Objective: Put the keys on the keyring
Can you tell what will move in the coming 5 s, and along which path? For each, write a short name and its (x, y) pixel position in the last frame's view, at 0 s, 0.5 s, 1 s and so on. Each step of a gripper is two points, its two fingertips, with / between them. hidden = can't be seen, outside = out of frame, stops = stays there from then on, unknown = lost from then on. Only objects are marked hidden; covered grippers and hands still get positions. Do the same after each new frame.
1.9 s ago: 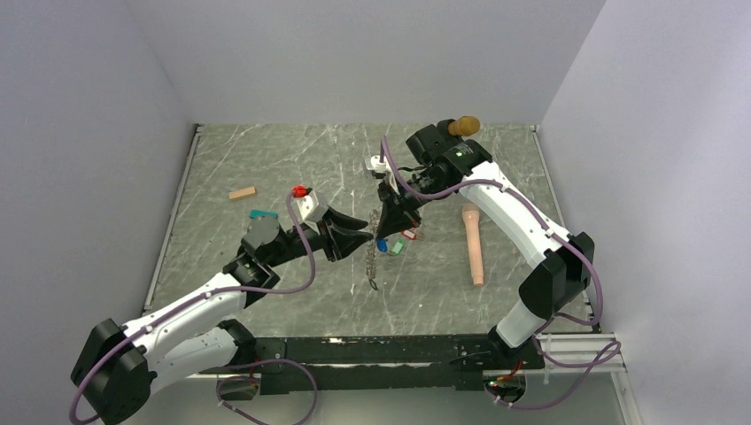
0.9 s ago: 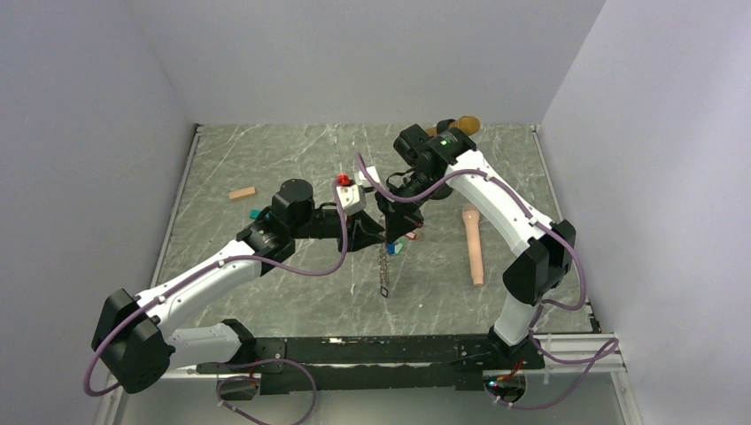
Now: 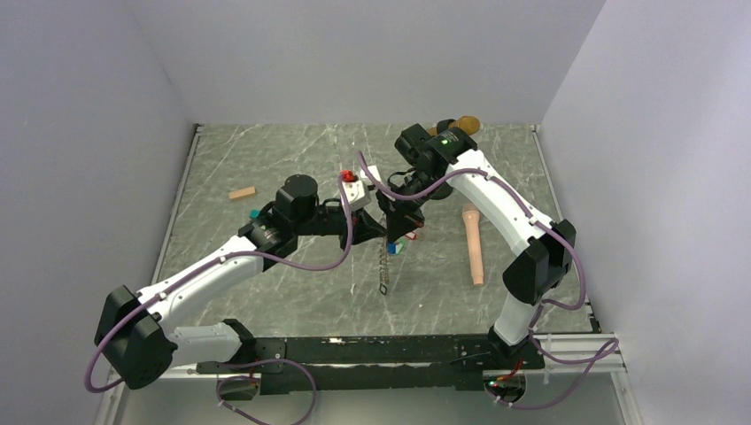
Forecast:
robot's left gripper: (385, 232)/(385, 232) (377, 236)/(377, 236) (375, 232)/(375, 232) (372, 228)/(372, 228) (368, 227)/(371, 231) (371, 216)/(375, 229) (384, 231)/(387, 240) stops

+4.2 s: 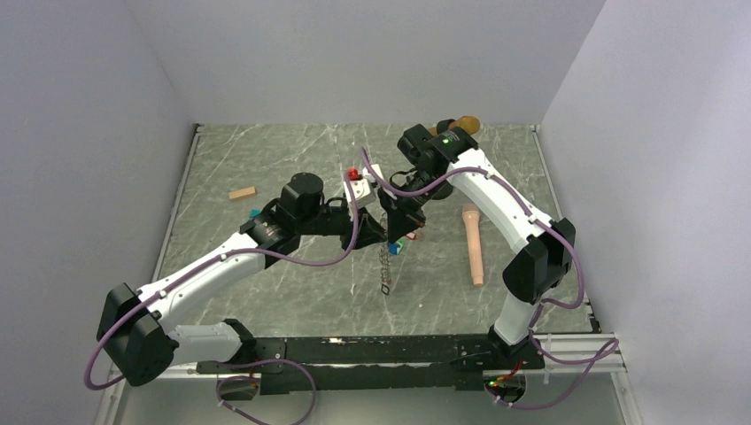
large metal keyring with small rings: (385, 249) (384, 250) (382, 250) (380, 248) (377, 247) (375, 245) (374, 241) (371, 234) stops
blue-headed key: (393, 247) (392, 247) (390, 248) (387, 247) (384, 245) (382, 243) (381, 239) (378, 228) stops
black key tag: (385, 289) (385, 289) (384, 290) (381, 288) (378, 288) (375, 286) (374, 283) (376, 275) stops
robot's left gripper: (384, 232)/(386, 237) (381, 229)/(382, 233) (382, 229)/(383, 233) (383, 232)/(383, 233) (378, 232)/(378, 232) (376, 226)/(376, 226) (375, 219)/(375, 219) (371, 211)/(371, 211) stops
robot's right gripper: (389, 241)/(389, 241) (387, 242)/(387, 242) (385, 241)/(385, 241) (385, 241)/(385, 241) (381, 240)/(381, 239) (378, 237)/(378, 236) (377, 235)/(376, 233) (385, 231)/(383, 225) (388, 222)/(385, 216) (380, 216)/(379, 212) (377, 216)/(377, 216)

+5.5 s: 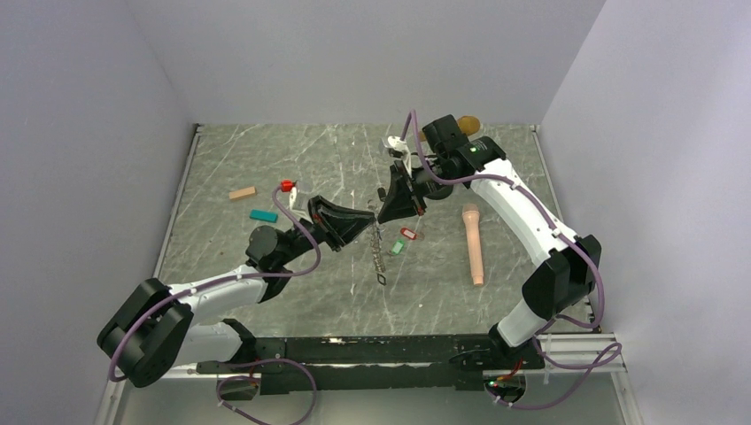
black key tag: (381, 279) (378, 281) (378, 282) (375, 284) (375, 285) (376, 285) (379, 285) (383, 282) (382, 277) (374, 282) (361, 278)
robot's left gripper: (373, 213)/(374, 216) (371, 210)/(374, 219) (378, 231)/(380, 242) (377, 224)/(379, 233) (381, 225)/(383, 231) (384, 231)/(384, 231) (377, 233)/(377, 233) (377, 226)/(377, 226) (374, 222)/(374, 222) stops

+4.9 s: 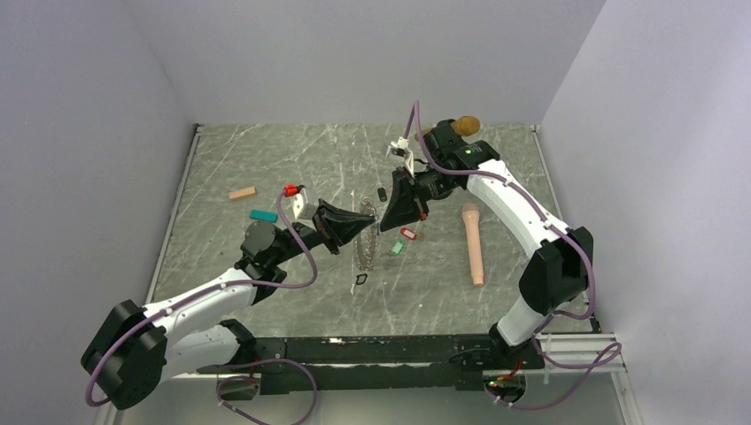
black key tag: (360, 279) (363, 269) (365, 277) (367, 278) (370, 278) (375, 277) (379, 276) (370, 281) stops
robot's left gripper: (373, 217)/(373, 217) (374, 215)/(374, 215) (376, 211)/(376, 211) (373, 216)/(373, 216) (374, 217)/(374, 217) (372, 215)/(373, 221) (371, 211)/(374, 227) (376, 220)/(380, 233) (378, 223)/(380, 228) stops
robot's right gripper: (379, 228)/(379, 228) (377, 229)/(377, 229) (377, 229)/(377, 228) (392, 222)/(389, 210) (379, 221)/(377, 214) (376, 219)/(376, 219) (382, 226)/(382, 226) stops

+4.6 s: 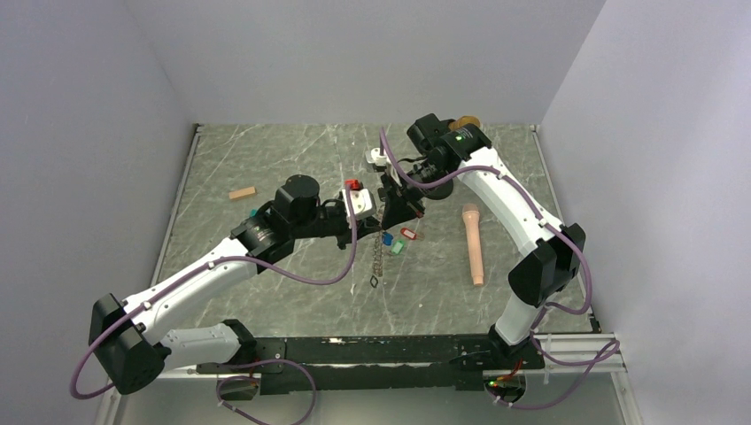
large metal keyring with small rings: (379, 241) (374, 242) (372, 237) (374, 228) (374, 224) (368, 223) (374, 226) (383, 231) stops
blue-headed key: (387, 237) (382, 241) (380, 236) (380, 223) (379, 215) (380, 218) (384, 224) (389, 224) stops
black key tag: (373, 282) (372, 283) (371, 278) (376, 269) (386, 263) (372, 263) (364, 265) (376, 269) (388, 272) stops
robot's left gripper: (380, 224)/(381, 228) (377, 227)/(377, 227) (371, 222)/(371, 222) (372, 210)/(372, 210) (370, 204)/(370, 204) (377, 204)/(377, 204) (384, 204)/(384, 204) (384, 207)/(384, 207) (384, 207)/(384, 207) (385, 207)/(385, 207) (375, 198)/(380, 216)
robot's right gripper: (382, 227)/(382, 227) (382, 231)/(380, 225) (386, 229)/(383, 220) (382, 226)/(380, 216) (381, 215)/(381, 215) (381, 221)/(381, 221) (383, 222)/(383, 222) (397, 214)/(395, 205) (390, 212)/(389, 205) (386, 211)/(386, 211) (392, 215)/(392, 215)

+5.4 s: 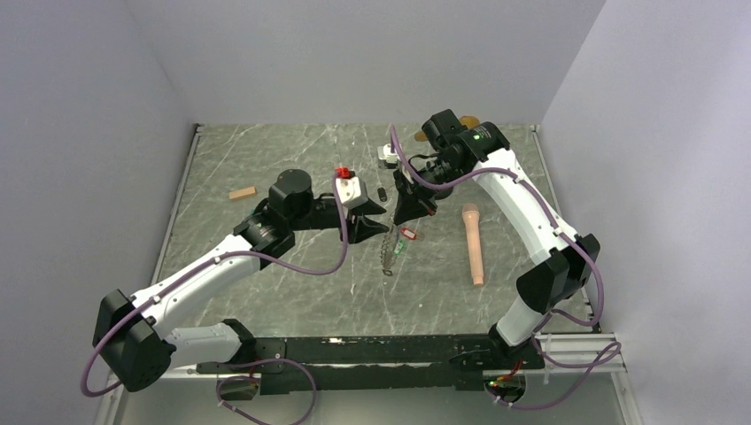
large metal keyring with small rings: (390, 237) (391, 240) (392, 238) (390, 234) (387, 227) (383, 220) stops
blue-headed key: (395, 234) (397, 235) (396, 234) (393, 228) (390, 220) (387, 212) (387, 211) (389, 212) (391, 210) (393, 207) (395, 205)
black key tag: (387, 272) (391, 278) (395, 277) (395, 274) (393, 267) (390, 261) (390, 258) (387, 257) (379, 259) stops
robot's left gripper: (385, 212)/(388, 227) (392, 220)/(393, 229) (393, 221)/(393, 221) (387, 220)/(387, 220) (379, 208)/(379, 208) (380, 199)/(380, 199) stops
robot's right gripper: (395, 222)/(395, 222) (395, 223)/(395, 223) (396, 224)/(396, 224) (390, 227)/(389, 221) (391, 224)/(390, 216) (389, 216)/(388, 205) (387, 206)/(387, 195) (385, 207)/(385, 198) (385, 202)/(385, 202) (388, 197)/(388, 196) (391, 199)/(391, 199)

